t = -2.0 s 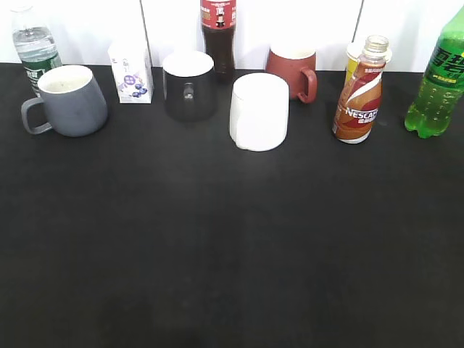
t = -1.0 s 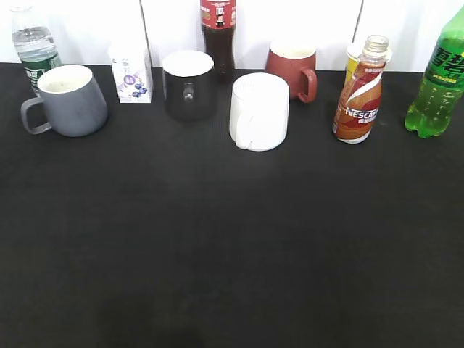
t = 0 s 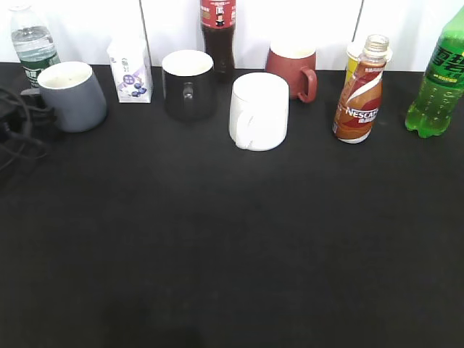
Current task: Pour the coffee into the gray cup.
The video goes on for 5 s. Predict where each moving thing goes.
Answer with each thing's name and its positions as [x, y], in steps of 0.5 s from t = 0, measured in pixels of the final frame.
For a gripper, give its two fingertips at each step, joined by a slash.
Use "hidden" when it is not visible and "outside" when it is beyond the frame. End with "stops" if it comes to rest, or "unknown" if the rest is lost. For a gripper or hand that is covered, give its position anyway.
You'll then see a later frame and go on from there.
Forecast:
gray mug: [68, 97] [69, 87] [114, 124] [120, 126] [120, 126] [120, 126] [123, 129] [129, 137] [152, 162] [162, 167] [168, 174]
Nescafe coffee bottle: [360, 93] [360, 93] [360, 93] [360, 93] [361, 93] [361, 92] [356, 79] [342, 46] [266, 47] [242, 58] [236, 64]
robot's left gripper: [21, 104]/[44, 102] [38, 86]/[41, 86] [78, 101]/[81, 102] [87, 101]/[91, 103] [87, 101]/[91, 102] [87, 101]/[91, 102] [87, 101]/[91, 102] [98, 106]/[102, 108] [122, 118]/[125, 120] [141, 122]/[144, 124] [152, 131]/[154, 134]
robot's right gripper: outside outside outside outside [407, 102]/[448, 100] [343, 116]/[385, 115] [334, 103]/[366, 101] [321, 65]/[359, 51] [235, 84]/[266, 56] [232, 96]/[253, 55] [236, 98]/[250, 53]

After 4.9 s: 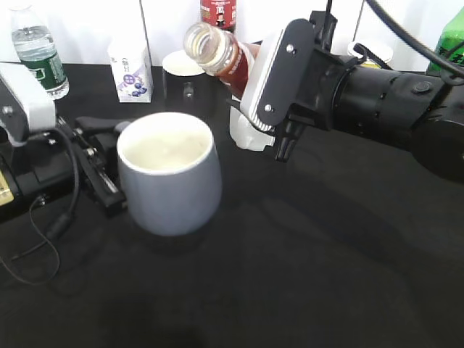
gray mug: [168, 173] [170, 179] [170, 181] [170, 181] [170, 181] [170, 181] [170, 181] [170, 179] [169, 177] [167, 173] [128, 120]
Nescafe coffee bottle: [236, 64] [233, 67] [234, 66] [235, 63] [234, 60] [234, 61] [234, 62] [234, 61] [234, 60] [235, 58] [259, 33]
robot's left gripper: [149, 128]/[151, 130] [152, 132]/[155, 135] [153, 132]/[155, 135] [153, 132]/[155, 135] [153, 132]/[155, 135] [153, 132]/[155, 135] [153, 132]/[155, 135] [153, 133]/[155, 136] [153, 134]/[155, 136] [147, 127]/[150, 130] [90, 95]/[94, 96]
robot's right gripper: [235, 98]/[251, 53] [236, 89]/[244, 40] [239, 76]/[241, 27] [239, 68]/[241, 18] [238, 64]/[240, 13] [238, 62]/[240, 13] [239, 62]/[239, 12] [240, 61]/[239, 12] [240, 61]/[239, 12] [239, 66]/[243, 16] [225, 59]/[258, 32]

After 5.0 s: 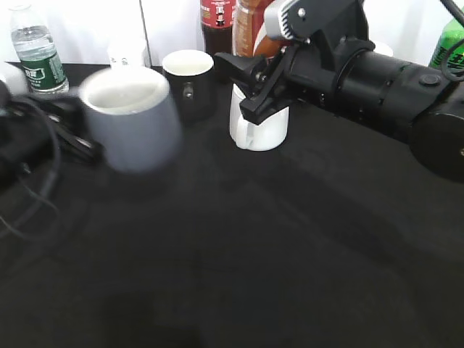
gray mug: [128, 120] [38, 92] [62, 104] stops
Nescafe coffee bottle: [259, 33] [259, 33] [259, 33] [265, 28] [352, 34] [379, 65] [359, 90] [359, 94] [359, 97] stops
robot's left gripper: [90, 95]/[94, 96] outside [30, 101]/[33, 101] [5, 109]/[27, 110] outside/[21, 88] [5, 86]/[30, 94] [8, 87]/[33, 95] [25, 116]/[48, 123] [10, 238]/[34, 242] outside outside
robot's right gripper: [225, 59]/[258, 32] [225, 59]/[258, 32] [225, 59]/[258, 32] [226, 58]/[259, 32] [331, 25]/[373, 16] [340, 84]/[374, 81] [328, 108]/[367, 103] [345, 113]/[387, 103] [408, 199]/[456, 186] outside outside

